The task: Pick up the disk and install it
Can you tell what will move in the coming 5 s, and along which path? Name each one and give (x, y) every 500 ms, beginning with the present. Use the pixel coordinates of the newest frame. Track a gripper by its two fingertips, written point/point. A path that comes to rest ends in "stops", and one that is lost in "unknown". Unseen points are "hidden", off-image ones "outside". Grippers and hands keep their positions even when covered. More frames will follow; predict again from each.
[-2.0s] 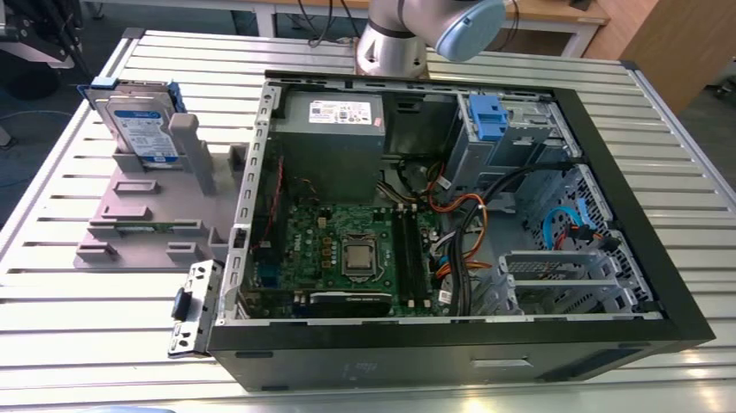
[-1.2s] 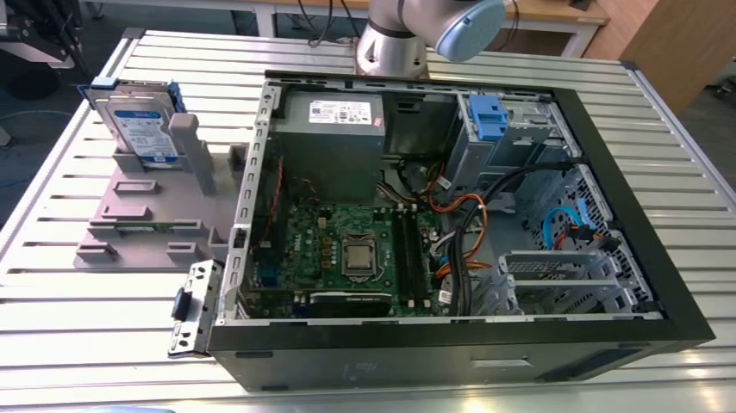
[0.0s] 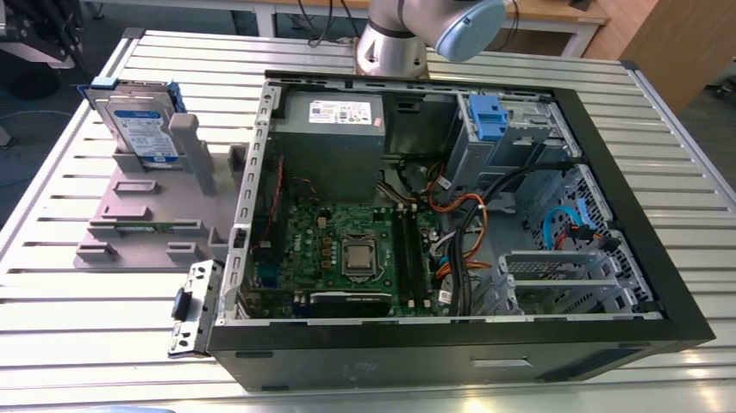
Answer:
gripper: (86, 87)/(86, 87) (87, 87)/(87, 87) (88, 88)/(88, 88) (88, 87)/(88, 88) (90, 85)/(87, 90) (93, 79)/(82, 96) (96, 73)/(79, 99) stops

